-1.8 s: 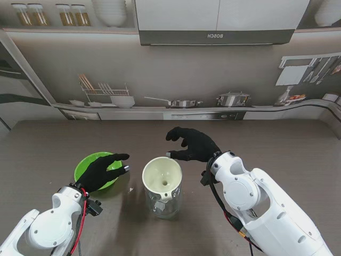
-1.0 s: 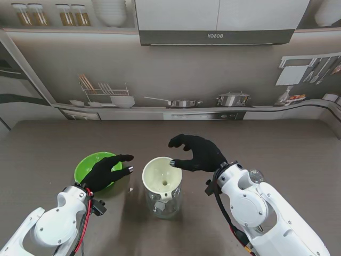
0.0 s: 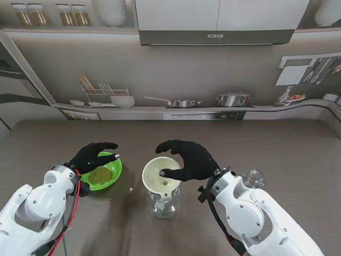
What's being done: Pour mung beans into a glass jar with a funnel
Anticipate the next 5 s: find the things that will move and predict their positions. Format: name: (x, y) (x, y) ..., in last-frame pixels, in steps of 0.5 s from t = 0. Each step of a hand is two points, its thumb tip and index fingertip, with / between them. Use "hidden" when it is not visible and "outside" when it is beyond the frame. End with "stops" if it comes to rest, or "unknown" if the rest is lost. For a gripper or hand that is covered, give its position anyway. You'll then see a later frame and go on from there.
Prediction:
green plastic bowl: (98, 171) (98, 171) (98, 171) (98, 171) (98, 171) (98, 171) (99, 172) (100, 173) (101, 173) (104, 171) (105, 171)
left hand: (118, 156)/(117, 146) (101, 158)/(100, 145) (97, 161)/(96, 146) (96, 163)/(95, 149) (98, 162)/(96, 150) (98, 163)/(95, 151) (98, 165)/(93, 153) (95, 169)/(92, 155) (96, 170)/(92, 156) stops

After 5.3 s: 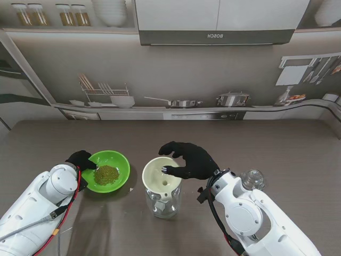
green plastic bowl: (106, 172) (108, 170) (110, 169) (111, 165) (111, 158) (113, 148) (118, 139) (128, 134) (137, 133) (145, 133) (153, 134)
mung beans: (106, 175) (110, 175) (114, 175) (116, 171) (117, 164) (119, 155) (124, 147) (133, 142) (142, 143) (149, 145) (155, 147)
left hand: (97, 167)/(91, 156) (98, 165)/(91, 154) (99, 163)/(92, 153) (99, 160)/(93, 150) (100, 152)/(93, 143) (101, 142)/(94, 132) (107, 132)/(99, 120) (117, 125)/(109, 112) (126, 122)/(119, 108) (134, 121)/(127, 107) (142, 120)/(136, 106)
right hand: (163, 170)/(159, 154) (163, 170)/(159, 154) (163, 170)/(159, 154) (161, 172)/(158, 155) (158, 175)/(156, 155) (158, 173)/(156, 152) (159, 171)/(158, 150) (159, 168)/(159, 146) (160, 166)/(161, 144) (161, 164)/(162, 142) (161, 163)/(163, 141)

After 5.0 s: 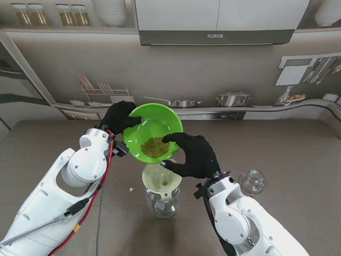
green plastic bowl: (153, 133) (155, 137) (157, 139) (159, 140) (159, 142) stops
mung beans: (155, 147) (158, 151) (160, 151) (161, 154) (161, 158) (161, 158) (161, 158) (162, 162) (162, 165) (162, 167) (162, 174)
left hand: (142, 120)/(135, 106) (145, 123)/(139, 109) (147, 124)/(141, 109) (149, 125)/(143, 110) (149, 126)/(143, 112) (150, 126)/(144, 112) (150, 126)/(145, 113) (151, 127)/(146, 115) stops
right hand: (161, 163)/(163, 141) (162, 163)/(164, 140) (163, 162)/(165, 139) (164, 160)/(166, 137) (164, 159)/(167, 135) (165, 158)/(167, 134) stops

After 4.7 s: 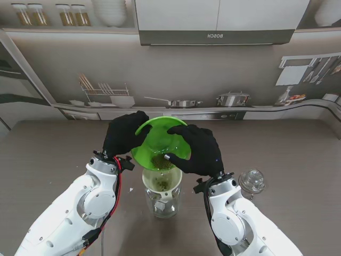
green plastic bowl: (161, 143) (161, 143) (161, 144) (163, 145) (162, 145) (161, 145) (160, 145) (159, 146) (156, 143) (152, 139) (144, 137)
mung beans: (162, 169) (162, 178) (163, 186) (163, 188) (164, 195) (165, 201) stops
left hand: (151, 126)/(148, 116) (151, 126)/(148, 116) (151, 127)/(149, 117) (152, 129)/(149, 118) (152, 128)/(150, 118) (151, 128)/(149, 118) (151, 127)/(148, 117) (149, 127)/(146, 116) (145, 125)/(140, 114) (139, 123)/(132, 111) (130, 122)/(121, 110)
right hand: (165, 156)/(168, 132) (165, 157)/(168, 132) (166, 158)/(168, 133) (167, 159)/(169, 135) (171, 159)/(172, 135) (172, 159)/(173, 135) (173, 158)/(174, 134) (174, 156)/(175, 132) (174, 155)/(176, 130) stops

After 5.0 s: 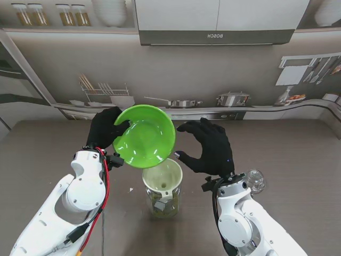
green plastic bowl: (144, 137) (133, 137) (117, 142) (113, 160) (115, 170) (119, 175) (118, 178) (117, 180) stops
left hand: (130, 122)/(121, 110) (118, 124)/(108, 114) (104, 133)/(94, 123) (100, 152)/(91, 143) (103, 163)/(95, 154) (108, 168)/(101, 158) (107, 171)/(102, 160) (107, 173)/(102, 162) (111, 170)/(103, 162) (115, 164)/(108, 153) (119, 157)/(118, 139)

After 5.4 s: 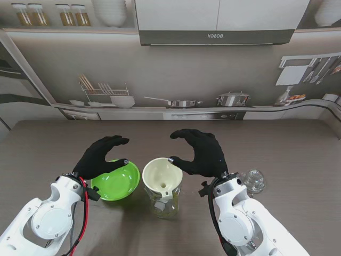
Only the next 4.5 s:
cream plastic funnel: (163, 176) (163, 176) (163, 176) (163, 176) (163, 176) (163, 176) (164, 176) (165, 175) (165, 168) (178, 154)
right hand: (169, 159)/(171, 137) (165, 163)/(165, 145) (161, 165)/(162, 149) (160, 168)/(163, 153) (163, 173)/(162, 156) (165, 175)/(159, 156) (165, 170)/(158, 155) (165, 165)/(156, 153) (165, 158)/(158, 145) (180, 144)/(175, 132)

